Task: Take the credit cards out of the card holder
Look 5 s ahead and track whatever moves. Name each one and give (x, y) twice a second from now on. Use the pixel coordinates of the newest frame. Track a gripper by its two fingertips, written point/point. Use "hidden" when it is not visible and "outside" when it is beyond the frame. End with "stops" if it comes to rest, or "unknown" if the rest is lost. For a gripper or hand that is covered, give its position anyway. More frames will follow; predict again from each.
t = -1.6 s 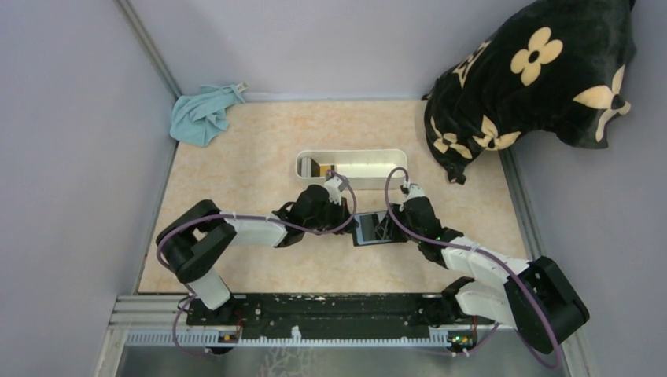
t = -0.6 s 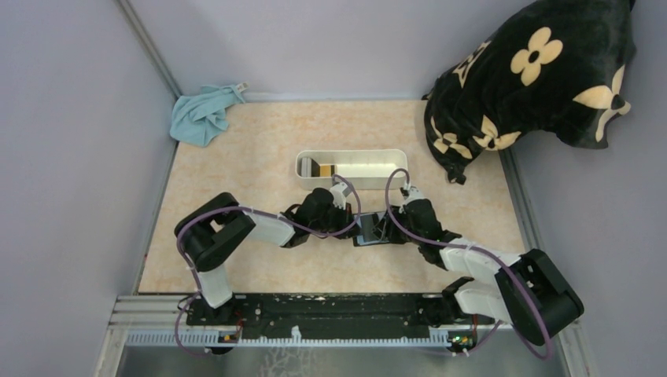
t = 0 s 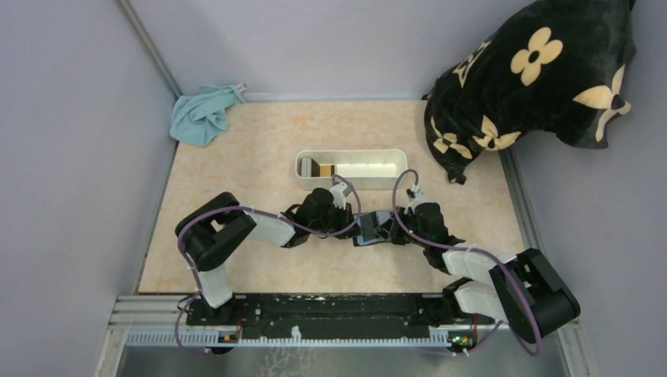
black credit card: (369, 226) (377, 223) (379, 217) (373, 206) (370, 199) (368, 200) (365, 202) (365, 203) (365, 202) (360, 195) (347, 184)
robot's left gripper: (363, 231)/(363, 231) (362, 231)/(363, 231) (354, 223)/(370, 231) (338, 196)/(348, 202) (351, 204)/(353, 208) (354, 205)/(356, 210) (356, 205)/(358, 209) (357, 205)/(359, 209) (358, 207)/(358, 208) (360, 205)/(360, 205) (334, 152)/(334, 152)
robot's right gripper: (375, 230)/(375, 230) (380, 226)/(380, 226) (387, 222)/(387, 222) (380, 214)/(380, 214) (379, 204)/(379, 204) (376, 204)/(376, 204) (373, 207)/(373, 207) (373, 208)/(373, 208) (372, 208)/(372, 208) (373, 206)/(374, 207) (384, 206)/(389, 208)

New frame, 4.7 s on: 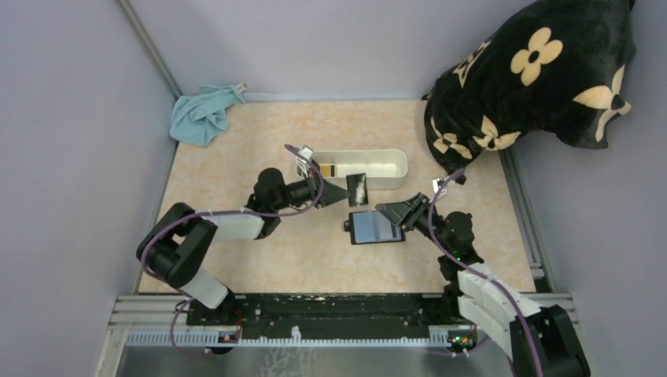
black credit card: (357, 190) (337, 179) (317, 169) (304, 163) (309, 165) (324, 170) (324, 170) (324, 170) (324, 170) hidden (324, 170)
robot's left gripper: (350, 192)/(350, 192) (320, 128)/(320, 128) (303, 160)/(303, 160) (304, 162)/(304, 162) (304, 164)/(304, 164) (307, 164)/(307, 164) (309, 167)/(310, 166) (300, 167)/(309, 166) (361, 181)/(361, 181) (359, 204)/(378, 210) (364, 215)/(376, 220)
robot's right gripper: (378, 204)/(382, 206) (384, 212)/(389, 214) (385, 218)/(390, 221) (384, 218)/(389, 221) (386, 219)/(390, 221) (387, 221)/(391, 224) (387, 222)/(391, 224) (387, 222)/(392, 224) (399, 216)/(399, 216) (397, 224)/(404, 228) (407, 224)/(407, 224)

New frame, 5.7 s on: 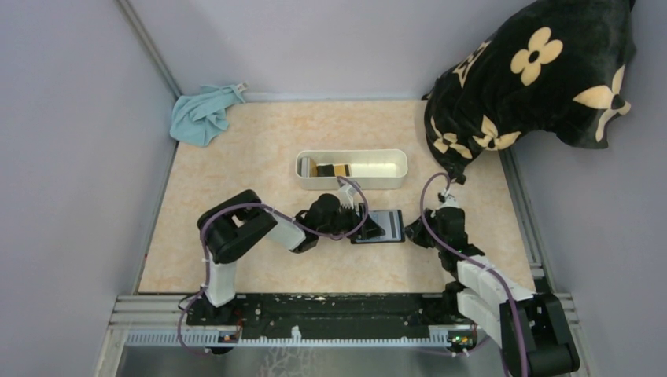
robot's left gripper: (375, 230)/(385, 232) (381, 228)/(390, 229) (380, 227)/(388, 228) (378, 227)/(387, 227) (375, 226)/(383, 226) (373, 224)/(381, 225) (370, 219)/(380, 221) stops
robot's right gripper: (404, 229)/(405, 229) (403, 230)/(404, 230) (403, 223)/(404, 223) (398, 228)/(399, 228) (394, 228)/(394, 228) stops

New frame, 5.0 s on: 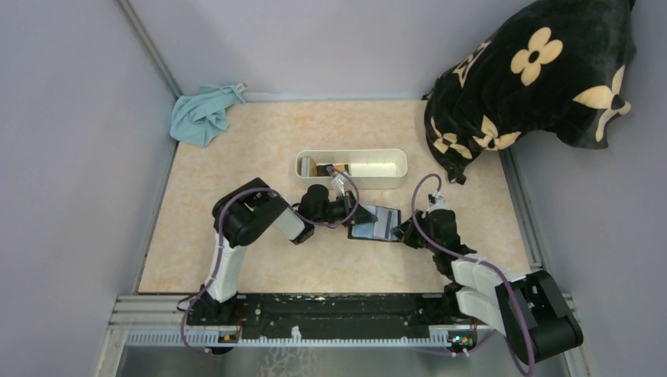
silver card with black stripe: (382, 224) (379, 230) (370, 230) (360, 222) (358, 219) (360, 219) (363, 220) stops
robot's left gripper: (378, 220)/(378, 220) (372, 228)/(372, 228) (362, 229)/(362, 229) (352, 220)/(352, 220) (352, 215)/(352, 215) (354, 213)/(354, 213) (356, 215)/(356, 215) stops
robot's right gripper: (392, 230)/(392, 230) (392, 233)/(392, 233) (392, 233)/(392, 233) (392, 233)/(392, 233) (391, 232)/(391, 232) (385, 214)/(389, 214) (377, 215)/(381, 213) (375, 218)/(377, 216) stops

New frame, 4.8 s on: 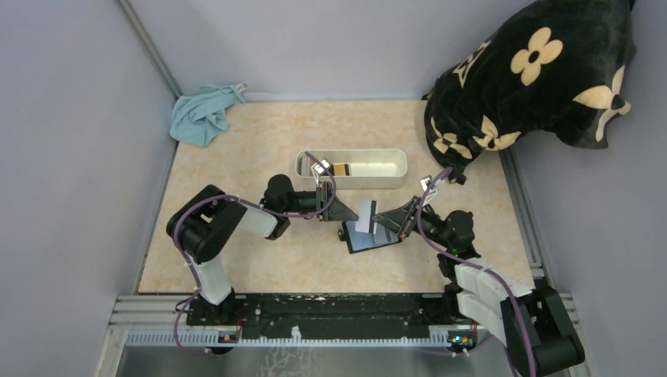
silver card with black stripe: (366, 217) (366, 217) (366, 215) (338, 188) (310, 161) (308, 158) (306, 154) (306, 159) (306, 162) (306, 165) (308, 168)
robot's left gripper: (358, 218)/(358, 218) (360, 220)/(360, 220) (360, 216)/(360, 216) (331, 160)/(331, 160) (310, 160)/(310, 160) (309, 164)/(309, 164) (305, 152)/(305, 152) (305, 158)/(305, 158) (305, 163)/(305, 163) (305, 166)/(305, 166) (307, 171)/(307, 171)

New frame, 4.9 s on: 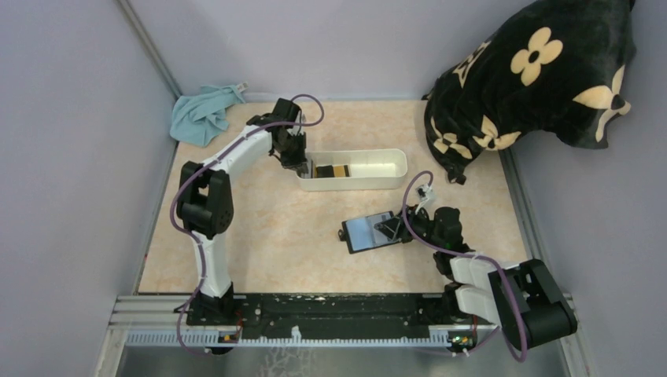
robot's left gripper: (307, 171)/(307, 171) (304, 168)/(312, 167) (339, 156)/(340, 157) (359, 222)/(359, 222) (361, 232)/(361, 232) (363, 232)/(363, 232) (366, 232)/(366, 232) (366, 232)/(366, 232) (367, 232)/(367, 232) (355, 225)/(355, 225) (346, 244)/(346, 244)
robot's right gripper: (376, 225)/(383, 224) (376, 225)/(383, 224) (388, 218)/(389, 218) (392, 227)/(397, 228) (389, 228)/(397, 230) (384, 227)/(391, 229) (387, 227)/(389, 227) (383, 226)/(389, 227) (386, 225)/(393, 226) stops

